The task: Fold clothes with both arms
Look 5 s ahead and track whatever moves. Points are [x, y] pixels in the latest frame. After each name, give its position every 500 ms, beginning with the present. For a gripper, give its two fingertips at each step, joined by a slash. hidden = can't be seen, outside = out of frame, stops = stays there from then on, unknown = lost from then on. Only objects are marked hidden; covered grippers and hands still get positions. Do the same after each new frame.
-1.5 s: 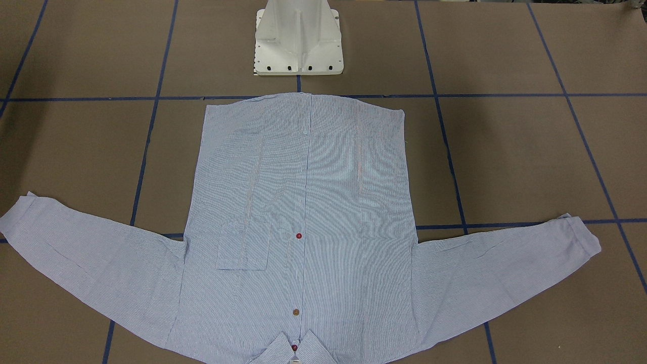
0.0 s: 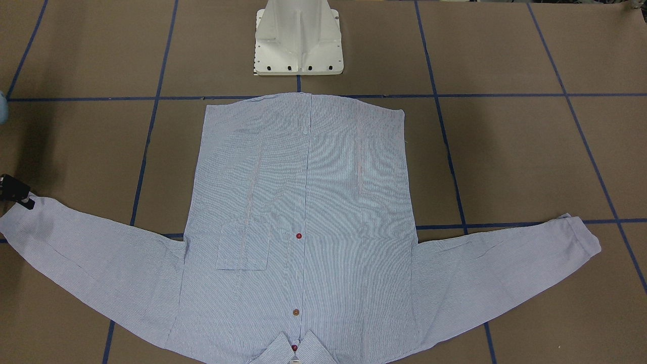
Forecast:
robot's right gripper: [32, 209]/outside [36, 200]/[1, 208] [44, 200]/[15, 207] [39, 201]/[15, 206] [36, 201]/[13, 206] [29, 203]/[16, 206] [28, 203]/[17, 205] [28, 203]/[19, 205] [22, 206]/[21, 206] [3, 202]/[2, 202] [10, 206]/[9, 206]

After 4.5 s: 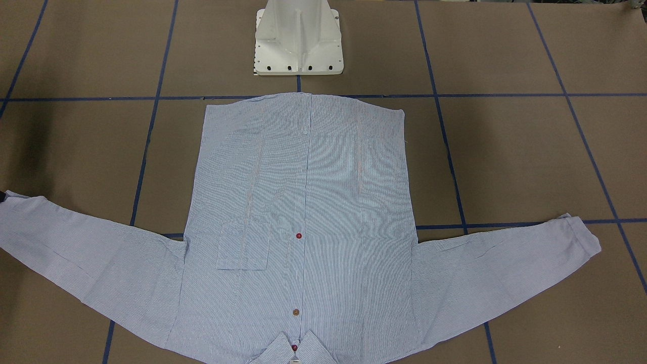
light blue striped shirt: [300, 241] [310, 241] [319, 241] [327, 241] stops
robot's left gripper: outside outside outside outside outside outside outside outside outside outside outside/[643, 181]
robot's right gripper: [4, 202]/[3, 202] [8, 205]/[8, 206] [137, 222]/[137, 222] [215, 226]/[215, 227] [266, 228]/[266, 228] [287, 236]/[287, 236] [326, 243]/[326, 243] [353, 244]/[351, 245] [373, 235]/[347, 251] [375, 231]/[338, 249] [335, 223]/[293, 234]

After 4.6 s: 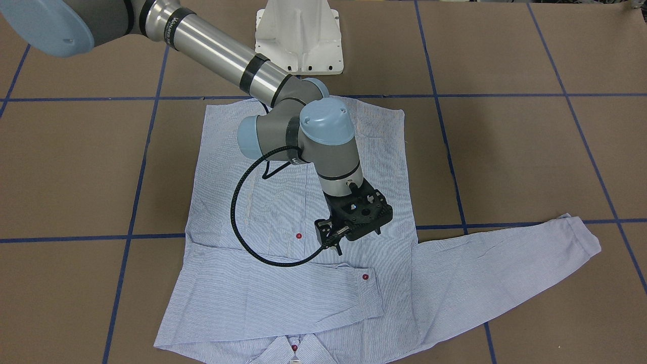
robot's left gripper: outside outside/[636, 189] outside/[621, 220] [640, 237]/[606, 241] [619, 238]/[586, 242] [602, 234]/[571, 238] [593, 234]/[569, 237] [592, 233]/[569, 236] [593, 233]/[570, 236] stops
robot's right gripper: [369, 228]/[331, 244] [320, 227]/[277, 236] [245, 220]/[197, 226] [189, 208]/[138, 216] [177, 209]/[126, 218] stops

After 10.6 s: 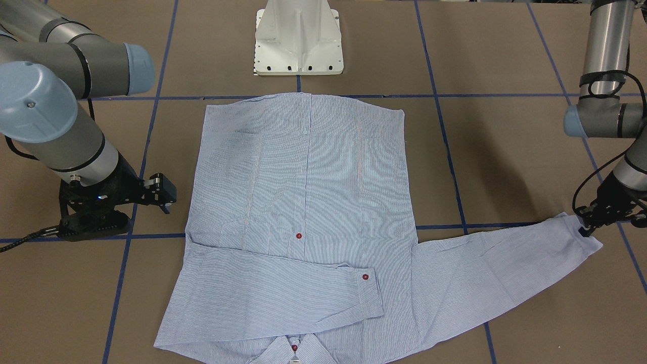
light blue striped shirt: [330, 241] [329, 241] [328, 241] [313, 238] [303, 235] stops
robot's left gripper: [583, 236]/[583, 236] [574, 234]/[573, 234] [549, 233]/[549, 233] [457, 231]/[456, 231] [336, 224]/[336, 224] [305, 228]/[305, 229] [295, 234]/[295, 234] [282, 240]/[282, 240] [269, 237]/[268, 237] [264, 245]/[264, 245] [248, 239]/[247, 239]
robot's right gripper: [168, 210]/[119, 219] [145, 206]/[96, 214] [109, 197]/[60, 203] [69, 181]/[18, 187] [56, 179]/[5, 185] stops

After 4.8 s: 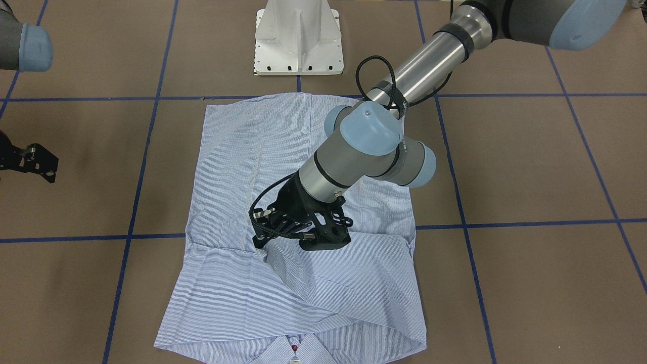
robot's left gripper: [258, 246]/[258, 246] [238, 234]/[238, 234] [231, 236]/[230, 236] [226, 234]/[225, 234] [236, 227]/[204, 223] [295, 216]/[261, 211] [364, 181]/[329, 177] [405, 152]/[371, 146] stops
robot's right gripper: [52, 181]/[1, 186] [53, 181]/[2, 186] [54, 181]/[3, 185] [54, 181]/[3, 186] [62, 178]/[12, 184] [98, 174]/[54, 182] [142, 153]/[106, 158] [186, 130]/[154, 132] [214, 112]/[181, 112] [222, 103]/[191, 104] [222, 104]/[193, 104]

